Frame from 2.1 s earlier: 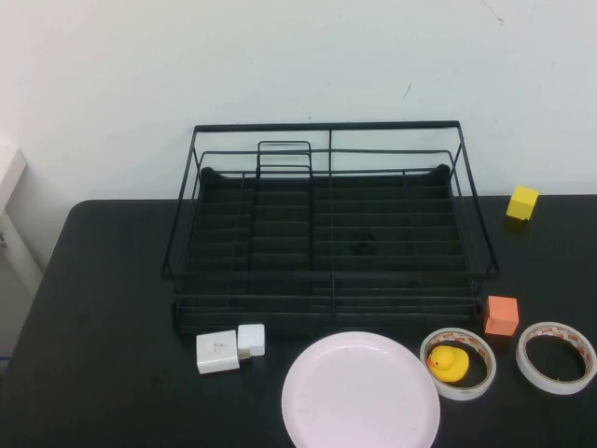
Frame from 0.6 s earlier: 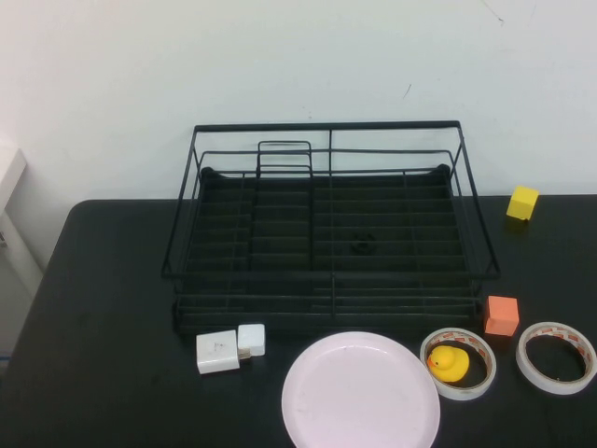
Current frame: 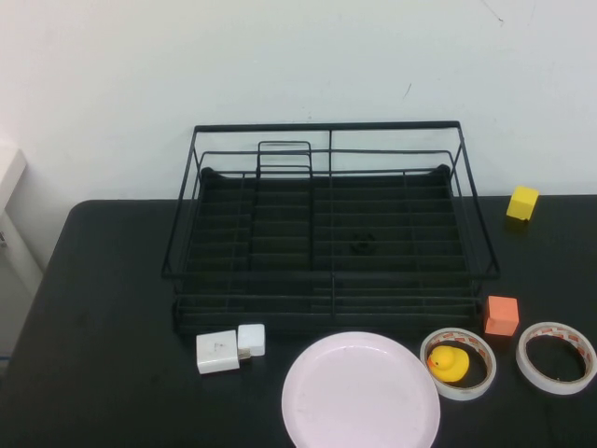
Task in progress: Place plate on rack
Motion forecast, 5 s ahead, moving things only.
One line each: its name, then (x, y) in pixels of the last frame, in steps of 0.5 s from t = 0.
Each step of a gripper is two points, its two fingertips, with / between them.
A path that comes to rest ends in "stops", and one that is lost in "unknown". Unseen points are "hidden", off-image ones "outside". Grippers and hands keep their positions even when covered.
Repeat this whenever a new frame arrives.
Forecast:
robot's right gripper: outside outside outside outside outside outside outside outside (521, 421)/(521, 421) (458, 445)/(459, 445) (436, 419)/(465, 420)

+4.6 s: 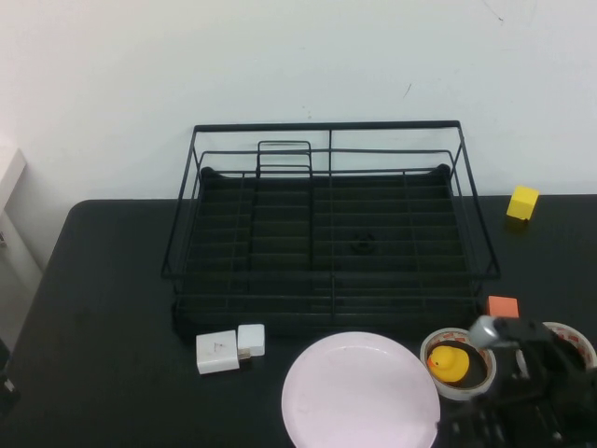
pink plate: (361, 402) (360, 402) (359, 402) (355, 403) (349, 413) (343, 424) (313, 414) (280, 403) (252, 404) (218, 395) (225, 414)
robot's left gripper: outside outside outside outside outside outside (32, 360)/(32, 360) (128, 417)/(147, 403) (111, 396)/(150, 393) (117, 396)/(124, 397) (126, 410)/(133, 413)
robot's right gripper: (443, 437)/(446, 436) (438, 418)/(468, 417) (415, 404)/(443, 405) (410, 408)/(430, 411) (409, 412)/(425, 413) (409, 413)/(410, 413) (396, 393)/(396, 393) (361, 349)/(362, 348) (335, 355)/(336, 354) (306, 308)/(307, 307) (274, 307)/(284, 262)

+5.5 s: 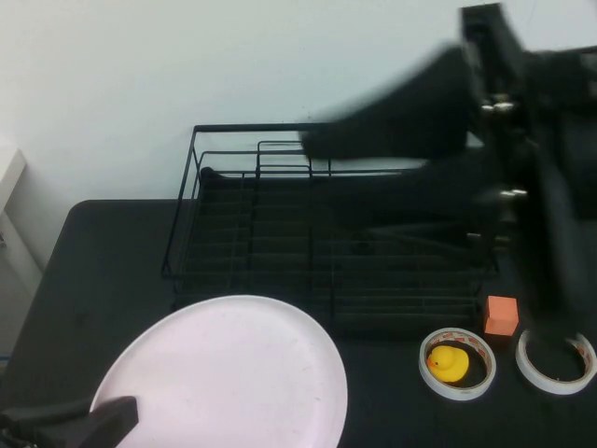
pink plate: (216, 405) (169, 359) (122, 248) (180, 134) (243, 97) (265, 116) (274, 130) (283, 140) (285, 143) (285, 131) (287, 119)
robot's left gripper: (118, 401)/(125, 404) (76, 363)/(84, 365) outside/(2, 246) (66, 92)/(75, 96) (184, 36)/(189, 42) (228, 55)/(232, 63) (244, 89)/(246, 95) (264, 95)/(266, 101) (266, 101)/(269, 107) (266, 99)/(269, 105) (265, 61)/(269, 67)
robot's right gripper: (309, 183)/(309, 132) outside outside outside outside outside outside stops

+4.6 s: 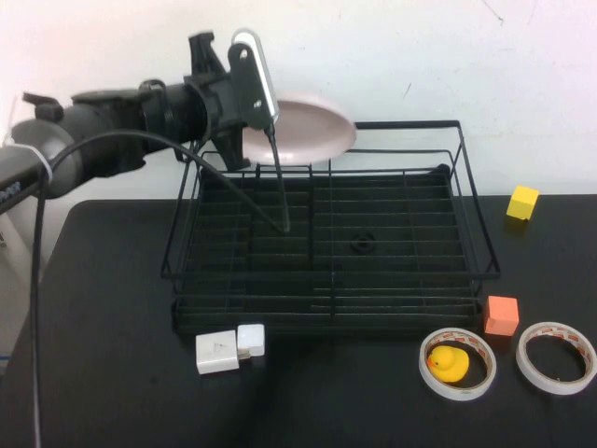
pink plate: (285, 129) (287, 117) (283, 145) (282, 174) (287, 193) (293, 193) (293, 193) (292, 193) (291, 190) (289, 182) (281, 184)
robot's left gripper: (269, 85)/(271, 91) (263, 69)/(266, 75) (259, 101)/(261, 107) (267, 135)/(269, 141) (264, 142)/(279, 176) (255, 113)/(272, 149) (271, 122)/(285, 151) (287, 154)/(297, 183) (276, 137)/(287, 159) (263, 116)/(286, 150) (201, 48)/(241, 76)

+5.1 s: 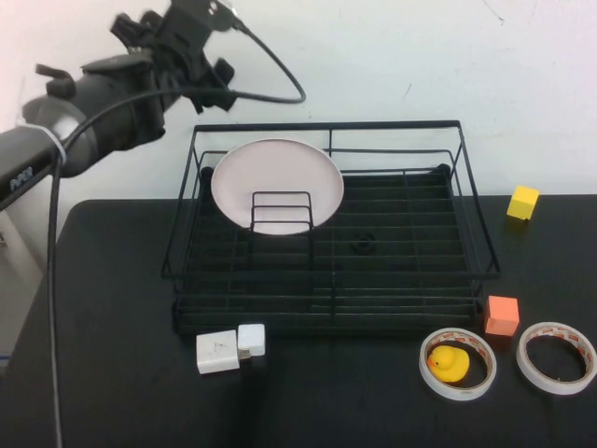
robot's left gripper: (182, 33)/(225, 61) (220, 45)/(229, 51) outside outside outside outside outside outside outside outside outside

